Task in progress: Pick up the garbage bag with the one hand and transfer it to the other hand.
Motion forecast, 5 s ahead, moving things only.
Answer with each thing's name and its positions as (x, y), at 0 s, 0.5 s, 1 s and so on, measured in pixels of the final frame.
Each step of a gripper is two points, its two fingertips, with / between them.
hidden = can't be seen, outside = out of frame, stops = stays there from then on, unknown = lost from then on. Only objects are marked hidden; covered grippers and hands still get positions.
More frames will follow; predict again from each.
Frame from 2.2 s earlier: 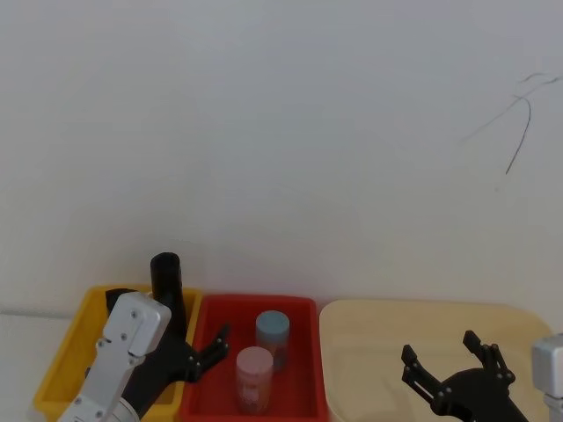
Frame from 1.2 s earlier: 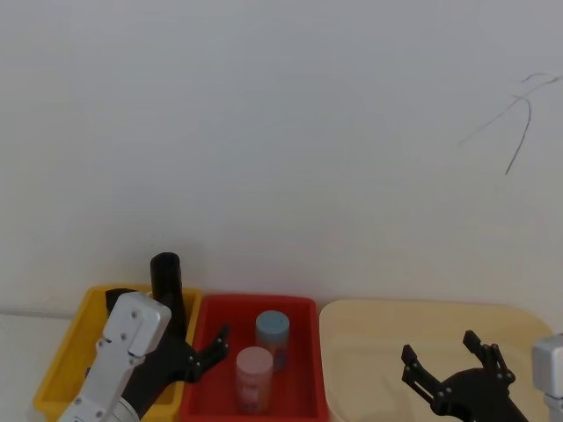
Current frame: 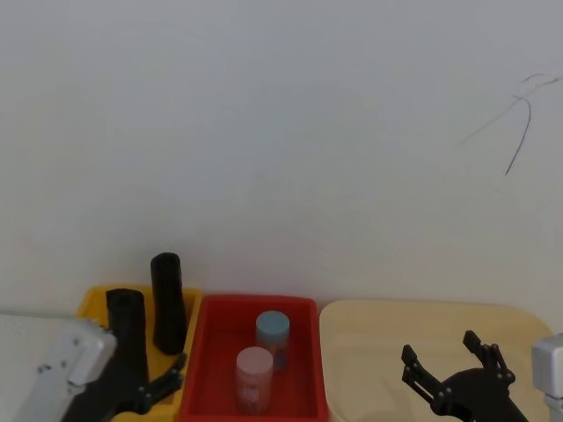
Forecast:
black garbage bag roll: (128, 345) (128, 345) (128, 345) (128, 345) (128, 345) (127, 345) (127, 344) (128, 344) (127, 342) (131, 328) (151, 290)
robot's left gripper: (130, 324)/(182, 358) (88, 340)/(140, 370) (72, 341)/(122, 367) (74, 332)/(124, 355) (81, 314)/(130, 335) (93, 301)/(141, 321) (105, 295)/(152, 316) (114, 298)/(157, 316) (125, 302)/(149, 313) (131, 295)/(151, 304) (151, 248)/(171, 257)

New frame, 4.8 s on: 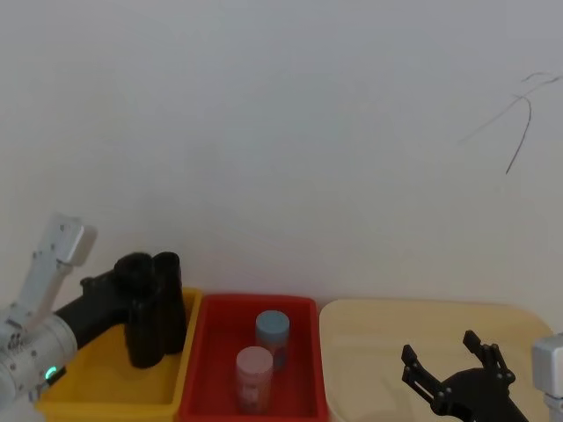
black garbage bag roll: (140, 309) (168, 260) (220, 253) (276, 263) (302, 267) (310, 269) stops
robot's left gripper: (141, 270)/(162, 280) (167, 217)/(187, 226) (219, 210)/(239, 218) (276, 219)/(295, 227) (302, 223)/(322, 232) (310, 224)/(329, 234) stops
robot's right gripper: (405, 348)/(464, 333) (405, 348)/(464, 333) (405, 348)/(464, 333) (405, 348)/(464, 333) (403, 348)/(462, 331) (381, 344)/(436, 319) (333, 341)/(380, 304) (294, 333)/(334, 291) (295, 320)/(333, 280) (297, 315)/(334, 276) (286, 312)/(323, 273)

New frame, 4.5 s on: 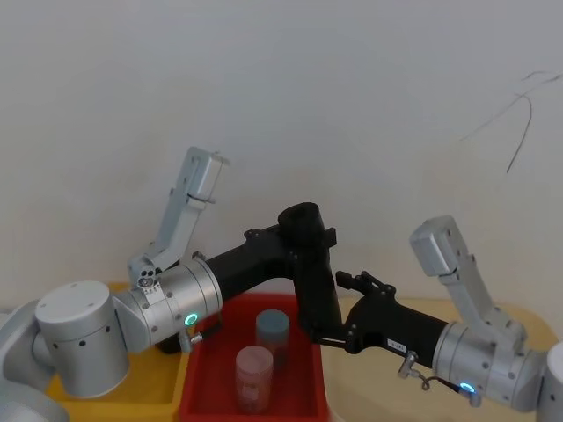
black garbage bag roll: (311, 271) (309, 271) (308, 271) (307, 272) (304, 273) (308, 272) (320, 267) (336, 270) (360, 286) (381, 307) (364, 370)
robot's left gripper: (313, 225)/(332, 235) (313, 225)/(332, 235) (313, 225)/(332, 235) (313, 225)/(332, 235) (313, 225)/(332, 235) (310, 223)/(337, 236) (301, 220)/(344, 242) (290, 223)/(331, 245) (250, 221)/(292, 241) (206, 216)/(252, 233) (173, 212)/(222, 226)
robot's right gripper: (297, 315)/(334, 276) (286, 312)/(323, 273) (276, 308)/(312, 271) (267, 305)/(302, 269) (271, 296)/(291, 276) (271, 295)/(291, 275) (281, 288)/(302, 269) (304, 285)/(326, 267) (329, 304)/(352, 288) (350, 323)/(374, 308) (349, 336)/(390, 310)

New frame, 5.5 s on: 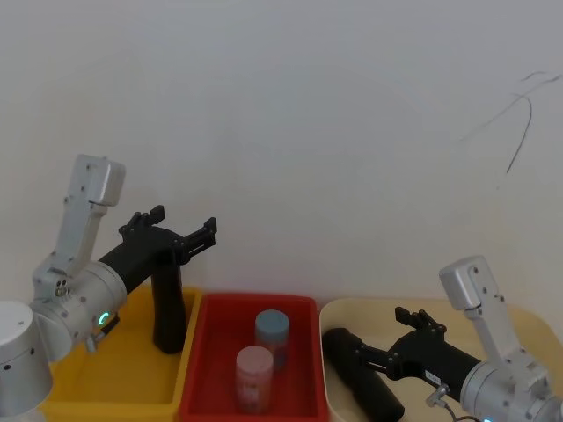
robot's right gripper: (350, 339)/(394, 311) (321, 353)/(362, 320) (267, 377)/(301, 335) (245, 369)/(276, 325) (241, 370)/(270, 326) (238, 371)/(264, 328) (235, 381)/(261, 339) (236, 385)/(262, 345) (231, 389)/(256, 348) (231, 385)/(249, 356) (232, 382)/(248, 355)

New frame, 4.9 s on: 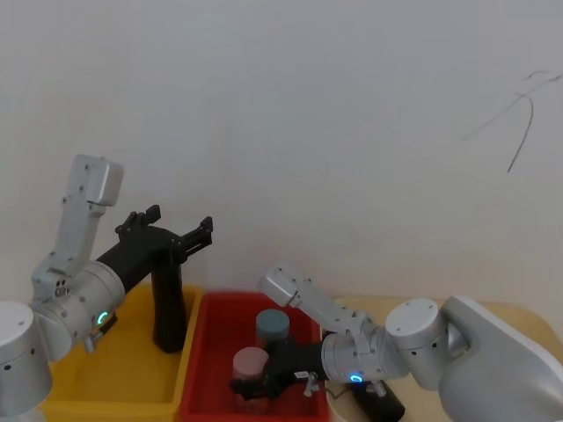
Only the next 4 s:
pink-lidded toothpick jar: (251, 381) (264, 351) (306, 306) (369, 290) (409, 344) (429, 372) (436, 370) (432, 366) (435, 370)
robot's right gripper: (231, 384)/(248, 357) (241, 358)/(259, 331) (282, 305)/(304, 280) (350, 281)/(377, 258) (381, 319)/(411, 295) (386, 339)/(427, 307) (379, 318)/(421, 286) (363, 278)/(413, 251) (351, 254)/(406, 233)

